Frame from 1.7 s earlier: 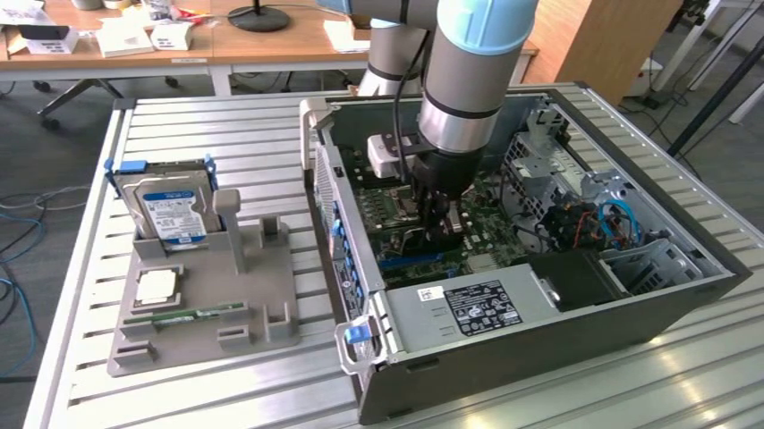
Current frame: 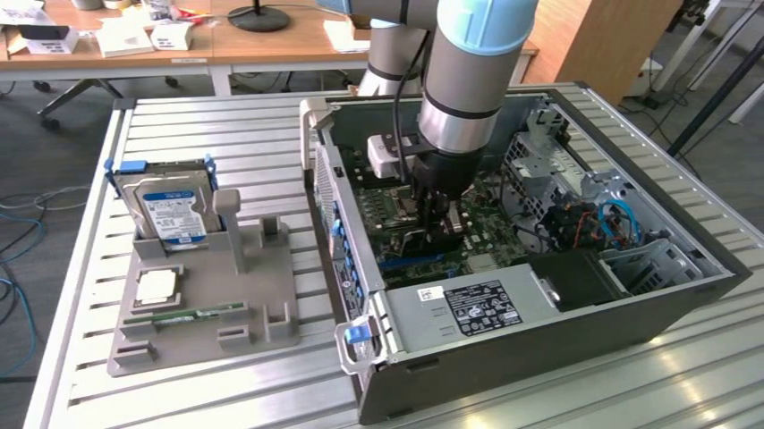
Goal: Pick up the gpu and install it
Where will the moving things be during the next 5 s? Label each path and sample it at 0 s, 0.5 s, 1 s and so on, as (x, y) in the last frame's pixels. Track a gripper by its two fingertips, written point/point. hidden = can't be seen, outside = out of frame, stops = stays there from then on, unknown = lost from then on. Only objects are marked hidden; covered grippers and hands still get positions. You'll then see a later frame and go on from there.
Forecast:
gripper: (421, 236)/(426, 247) (421, 234)/(427, 248) (421, 234)/(427, 248) (421, 234)/(427, 248) (421, 233)/(427, 246) (422, 230)/(428, 243) (424, 226)/(430, 239) (425, 221)/(432, 235) (427, 216)/(434, 230) (429, 211)/(436, 225) (431, 205)/(438, 219)

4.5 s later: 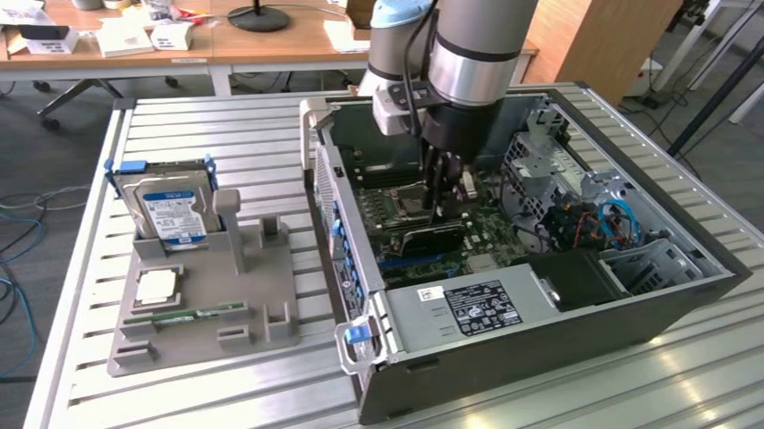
gripper: (429, 211)/(436, 225) (431, 205)/(438, 219) (434, 198)/(441, 212) (436, 191)/(443, 205) (438, 186)/(445, 199) (438, 186)/(445, 199) (438, 186)/(445, 199) (438, 186)/(445, 199) (441, 191)/(442, 194) stops

